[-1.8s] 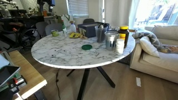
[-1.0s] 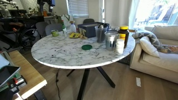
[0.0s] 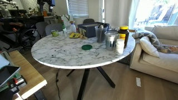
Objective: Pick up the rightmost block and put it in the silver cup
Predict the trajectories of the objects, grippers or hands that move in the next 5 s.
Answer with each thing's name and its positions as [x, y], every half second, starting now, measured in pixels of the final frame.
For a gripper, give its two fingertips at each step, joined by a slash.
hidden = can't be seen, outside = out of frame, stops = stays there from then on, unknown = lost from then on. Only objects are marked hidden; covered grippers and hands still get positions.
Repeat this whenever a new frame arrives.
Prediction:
gripper: [51, 12]/[42, 11] [51, 12]/[42, 11] [51, 12]/[42, 11] [51, 12]/[42, 11] [51, 12]/[42, 11] [51, 12]/[43, 11] [61, 13]/[51, 12] [65, 17]/[54, 16] [75, 15]/[65, 17] [75, 25]/[67, 27] [76, 26]/[67, 27]

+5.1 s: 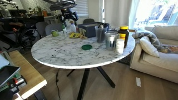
gripper: [76, 26]/[67, 27] [79, 27]/[68, 27] [79, 29]/[68, 29] [87, 30]/[76, 31] [91, 30]/[81, 32] [90, 31]/[81, 32] [92, 35]/[83, 36] [89, 35]/[81, 35] [90, 37]/[82, 38] [90, 38]/[83, 39] [88, 38]/[85, 38]

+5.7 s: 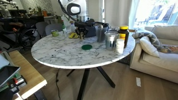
long wooden block: [82, 38] [82, 38] [82, 39] [82, 39] [82, 39] [82, 39] [82, 36] [81, 31] [85, 24] [95, 15] [103, 13]
gripper: [84, 39]/[81, 39] [84, 32]/[80, 33] [87, 35]/[80, 36] [87, 34]/[79, 35] [87, 37]/[80, 37] [85, 39]/[80, 39] [85, 38]/[82, 39] [83, 31]/[80, 32] [88, 23]/[85, 24] [97, 14]/[94, 17] [109, 12]/[106, 14]

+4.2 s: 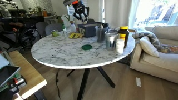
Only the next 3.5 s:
long wooden block: [85, 23] [102, 10] [103, 15] [103, 20] [110, 20] [112, 22] hidden hidden
gripper: [88, 22]/[85, 24] [105, 8]/[102, 11] [107, 17]/[104, 18] [106, 19]/[103, 20] [111, 20]/[109, 21] [113, 23]/[110, 24] [115, 24]/[110, 25] [111, 18]/[103, 21]

